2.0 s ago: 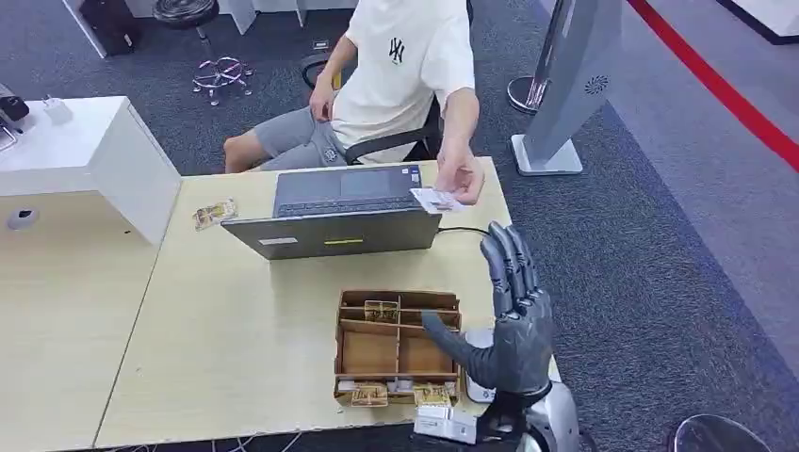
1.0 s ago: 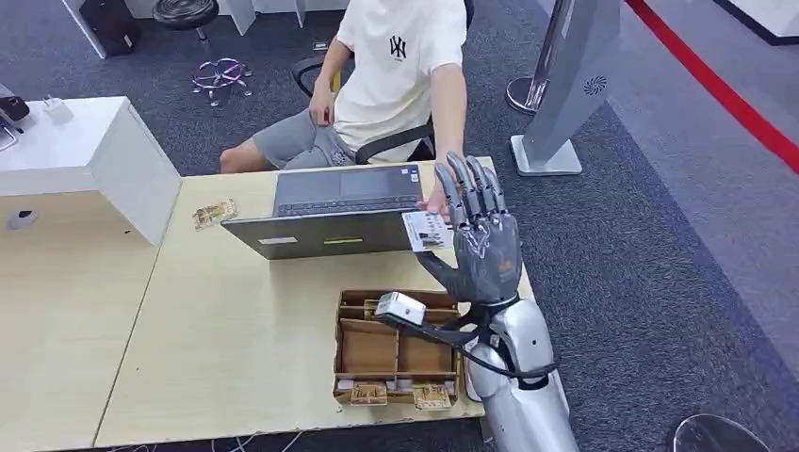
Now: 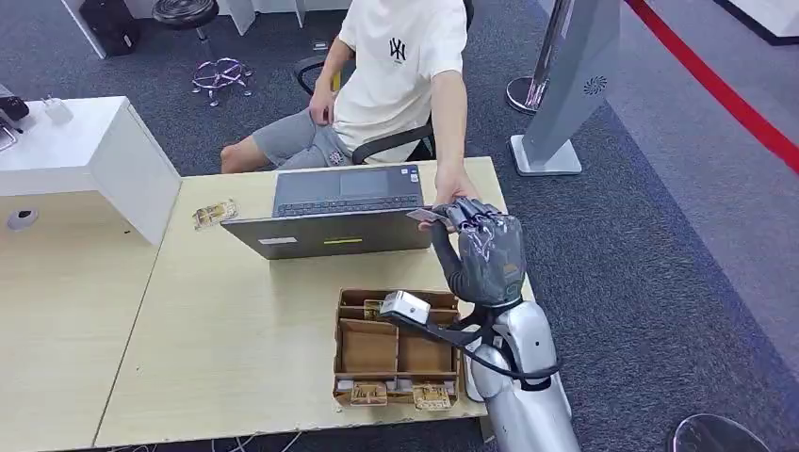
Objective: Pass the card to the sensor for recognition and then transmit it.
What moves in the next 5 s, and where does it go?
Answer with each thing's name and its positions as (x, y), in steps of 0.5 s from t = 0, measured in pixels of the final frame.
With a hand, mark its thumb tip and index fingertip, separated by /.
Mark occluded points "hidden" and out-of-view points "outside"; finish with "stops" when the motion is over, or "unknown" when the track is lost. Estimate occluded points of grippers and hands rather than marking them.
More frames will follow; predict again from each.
white ID card: (434, 217) (440, 236) (464, 259) (503, 291) (532, 324) (519, 336) (505, 346) stops
robot hand: (437, 224)/(437, 210) (449, 242)/(460, 236) (477, 265)/(494, 269) (514, 297)/(531, 302) (541, 329)/(558, 332) (528, 340)/(545, 338) (514, 350)/(529, 344) (508, 354)/(523, 345) (509, 354)/(522, 342) stops
human hand on the right: (439, 211)/(422, 225) (374, 125)/(376, 131) (323, 114)/(318, 124) (323, 132)/(318, 144) (327, 137)/(322, 149) (321, 136)/(316, 148) (315, 133)/(311, 146) (313, 133)/(310, 146) (315, 134)/(312, 147) stops

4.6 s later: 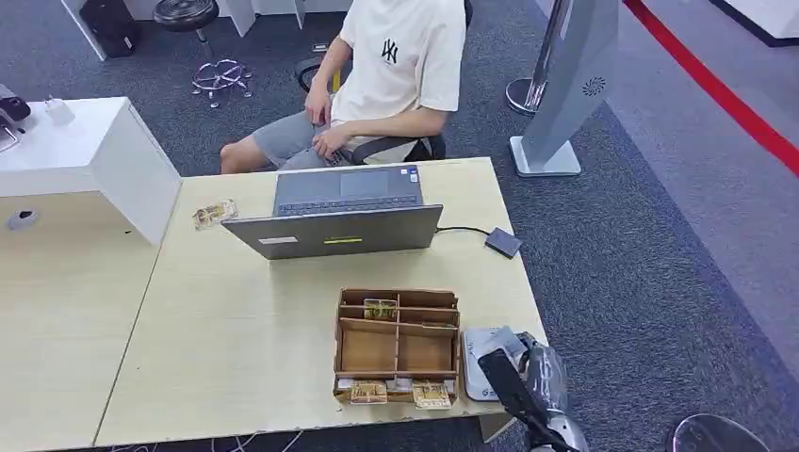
white ID card: (499, 347) (499, 345) (498, 344) (497, 342) (512, 310) (527, 279) hidden hidden hidden (297, 92) (315, 104)
robot hand: (509, 355)/(522, 340) (508, 351)/(521, 337) (507, 348)/(520, 334) (506, 345)/(519, 331) (522, 315)/(533, 302) (539, 285)/(547, 273) (509, 247)/(513, 232) (447, 202)/(445, 183) (386, 157)/(378, 135) (357, 162)/(340, 119) (363, 202)/(382, 127)
human hand on the right: (317, 136)/(315, 149) (319, 137)/(316, 149) (320, 139)/(318, 150) (322, 140)/(320, 151) (319, 136)/(316, 147) (316, 132)/(312, 144) (325, 131)/(321, 144) (343, 133)/(337, 147) (361, 134)/(354, 150) (324, 109)/(317, 118) (318, 105)/(314, 112)

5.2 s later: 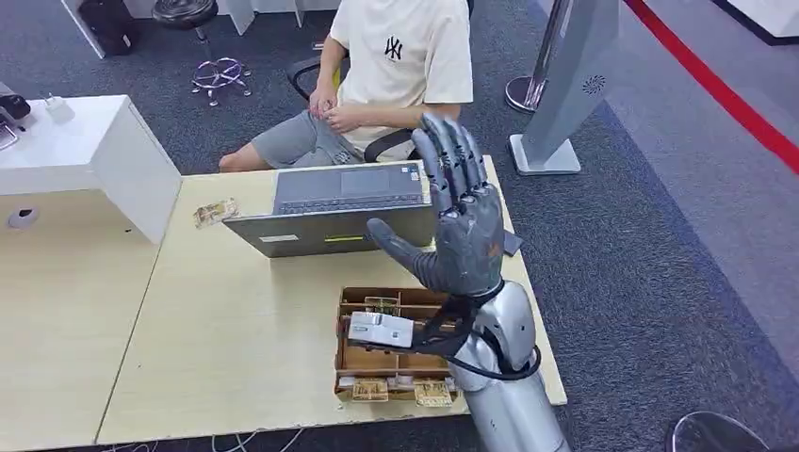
robot hand: (373, 225)/(417, 134) (386, 276)/(402, 201) (406, 287)/(401, 273) (398, 313)/(398, 286) (407, 322)/(408, 301) (414, 328)/(415, 301) (417, 336)/(418, 310) (424, 346)/(423, 316) (452, 333)/(454, 303) (449, 335)/(459, 311) (445, 335)/(451, 312)
human hand on the left: (331, 110)/(323, 117) (326, 96)/(318, 107) stops
human hand on the right: (328, 111)/(325, 119) (321, 96)/(312, 111) (318, 92)/(306, 114) (323, 96)/(311, 122) (322, 95)/(310, 119) (318, 94)/(309, 116) (321, 96)/(312, 117) stops

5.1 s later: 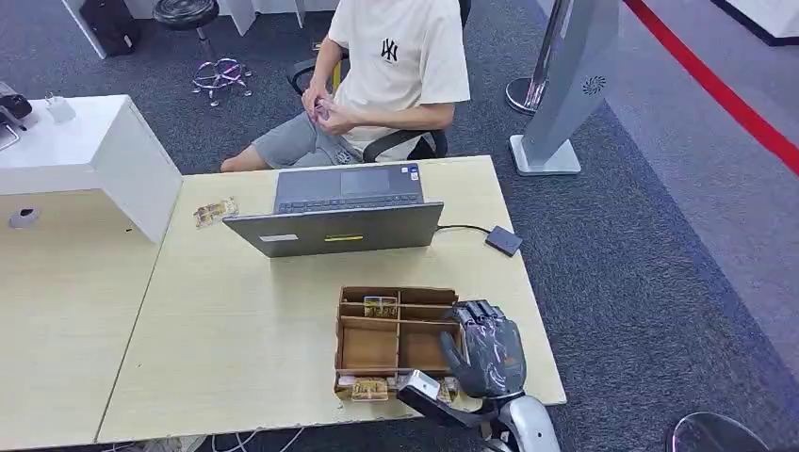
yellow printed card: (438, 325) (440, 325) (441, 328) (441, 332) (464, 268) (436, 243) hidden hidden hidden hidden (327, 107)
robot hand: (444, 335)/(449, 312) (437, 330)/(442, 317) (431, 328)/(436, 320) (427, 331)/(433, 321) (488, 267)/(494, 258) (461, 243)/(463, 232) (402, 195)/(399, 177) (343, 146)/(335, 122) (346, 154)/(337, 115) (316, 190)/(332, 87) (421, 227)/(427, 120)
human hand on the right: (321, 102)/(317, 120) (319, 98)/(312, 118) (319, 96)/(312, 117) (325, 100)/(320, 120) (320, 94)/(312, 117) (318, 99)/(312, 114) (339, 107)/(331, 121) (360, 116)/(350, 129) (365, 105)/(351, 120) (325, 104)/(317, 114) (321, 100)/(317, 117)

